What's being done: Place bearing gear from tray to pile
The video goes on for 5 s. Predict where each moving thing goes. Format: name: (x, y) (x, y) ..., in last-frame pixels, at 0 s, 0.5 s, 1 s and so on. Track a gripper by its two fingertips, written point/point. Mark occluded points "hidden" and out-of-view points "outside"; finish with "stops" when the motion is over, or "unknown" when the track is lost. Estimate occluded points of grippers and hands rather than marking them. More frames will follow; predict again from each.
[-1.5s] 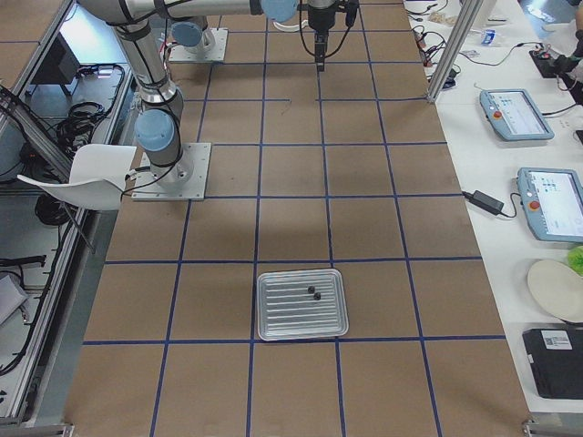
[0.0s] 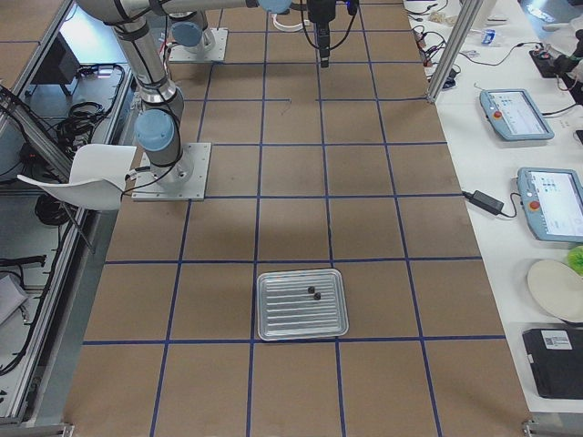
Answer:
robot's right gripper: (323, 51)/(325, 67) (321, 78)/(336, 94) (316, 136)/(337, 155) (307, 189)/(334, 205) (301, 256)/(331, 266) (303, 287)/(333, 289) (304, 295)/(332, 288) (305, 303)/(329, 288) (305, 304)/(327, 289) (305, 304)/(324, 291) (308, 303)/(320, 295)

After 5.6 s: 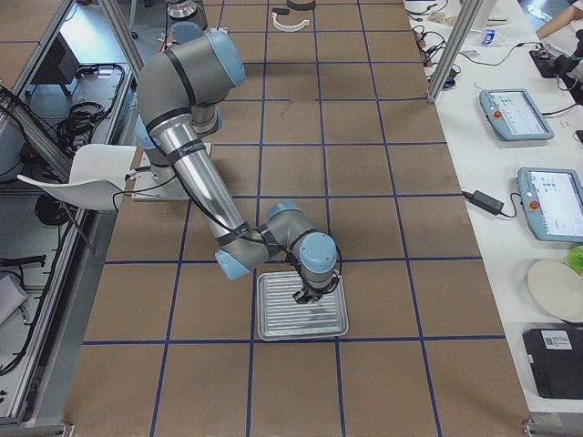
small black bearing gear: hidden hidden (339, 159) (333, 142) (325, 121) (317, 99) hidden hidden hidden hidden hidden
robot's left gripper: outside outside outside outside outside outside outside/(308, 10) (309, 17)/(309, 28) (315, 43)/(314, 54) (319, 64)/(317, 76) (323, 75)/(320, 87)
robot's right gripper: (313, 299)/(319, 295) (320, 250)/(328, 249) (334, 170)/(342, 172) (331, 111)/(337, 114) (326, 85)/(329, 89) (315, 85)/(317, 90) (315, 81)/(324, 94) (327, 102)/(337, 119) (322, 155)/(335, 176) (326, 212)/(339, 235) (312, 253)/(326, 278)

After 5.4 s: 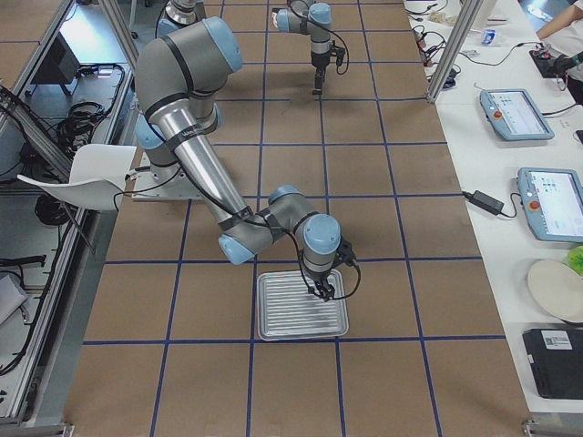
small black bearing gear: (311, 290) (311, 290) (311, 290) (311, 290) hidden hidden hidden (326, 261) (325, 207) (324, 138) (322, 90)
robot's left gripper: (322, 80)/(320, 92) (319, 84)/(317, 95) (318, 86)/(316, 95) (315, 88)/(314, 93) (315, 87)/(314, 91) (324, 63)/(324, 66) (332, 21)/(331, 24) (320, 2)/(319, 5) (307, 1)/(307, 3) (305, 8)/(304, 10) (301, 13)/(300, 16)
robot's right gripper: (308, 272)/(322, 296) (306, 274)/(320, 296) (307, 278)/(320, 298) (308, 282)/(319, 298) (310, 285)/(316, 295) (310, 286)/(315, 294) (311, 287)/(315, 293) (317, 266)/(321, 273) (339, 192)/(342, 198) (337, 112)/(338, 117) (318, 81)/(317, 85)

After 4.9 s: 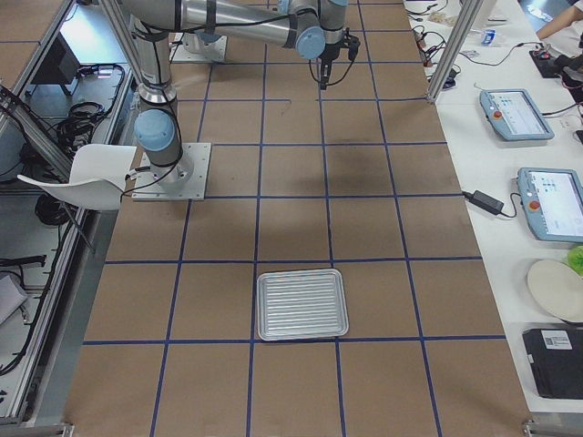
small black bearing gear: (323, 88) (317, 93) (311, 97) stops
robot's left gripper: (302, 12)/(301, 15) (300, 14)/(300, 17) (299, 14)/(298, 17) (307, 2)/(305, 12) outside/(321, 9) (328, 19)/(327, 32) (322, 49)/(320, 61) (316, 70)/(313, 83) (315, 84)/(312, 96) (313, 90)/(310, 102) (313, 93)/(310, 102)
robot's right gripper: (323, 84)/(322, 88) (312, 83)/(311, 87) (311, 92)/(311, 95) (320, 77)/(320, 92) (338, 61)/(337, 77) (327, 49)/(330, 65) (323, 45)/(325, 61) (319, 48)/(317, 64) stops

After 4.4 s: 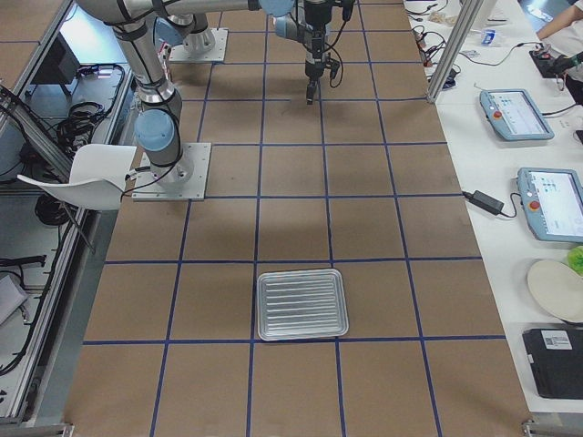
robot's left gripper: (314, 90)/(310, 102) (313, 92)/(310, 102) (312, 96)/(311, 100) (316, 88)/(315, 92) (327, 53)/(326, 57) (326, 16)/(325, 20) outside/(316, 2) (310, 2)/(309, 5) (303, 10)/(302, 13) stops

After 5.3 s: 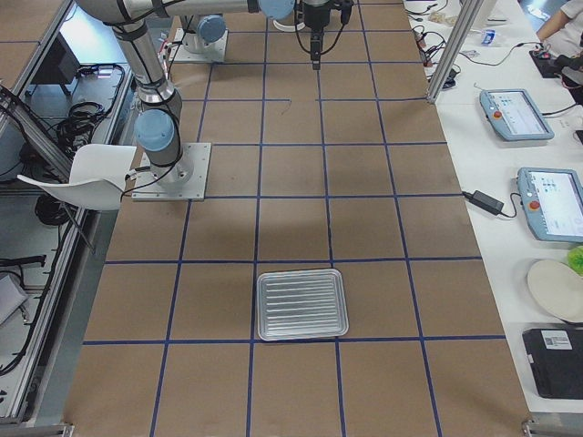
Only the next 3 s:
robot's left gripper: (303, 7)/(301, 15) outside/(304, 4) outside outside outside/(301, 2) outside outside

